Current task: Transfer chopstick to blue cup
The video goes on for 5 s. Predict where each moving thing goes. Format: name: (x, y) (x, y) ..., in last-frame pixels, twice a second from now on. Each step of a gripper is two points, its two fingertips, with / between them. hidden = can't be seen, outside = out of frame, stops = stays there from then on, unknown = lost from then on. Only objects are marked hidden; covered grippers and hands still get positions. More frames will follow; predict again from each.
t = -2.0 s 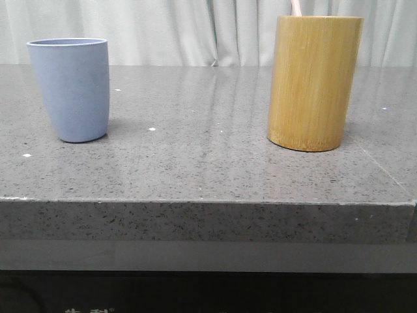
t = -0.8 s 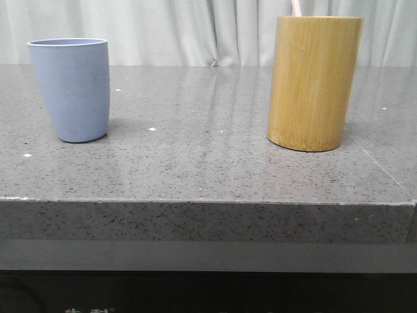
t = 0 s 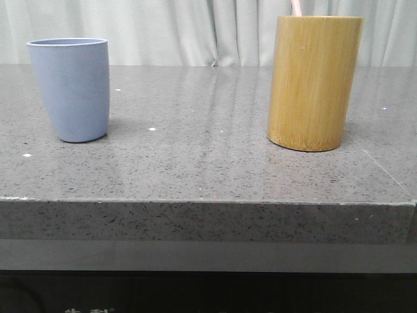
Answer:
blue cup: (74, 90) (74, 90) (74, 90) (74, 90) (74, 90) (74, 90) (114, 88) (182, 85) (218, 85) (218, 92) (218, 93)
black gripper: outside outside outside outside outside (27, 69)/(59, 65) (70, 65)/(97, 61) (145, 57)/(162, 55) (185, 56)/(199, 55) outside outside

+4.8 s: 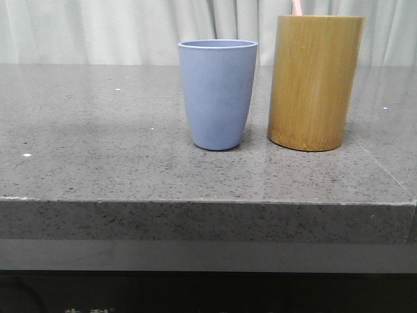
pink chopstick: (302, 38) (302, 38) (302, 38) (302, 38) (303, 37) hidden hidden hidden hidden (194, 42) (194, 42)

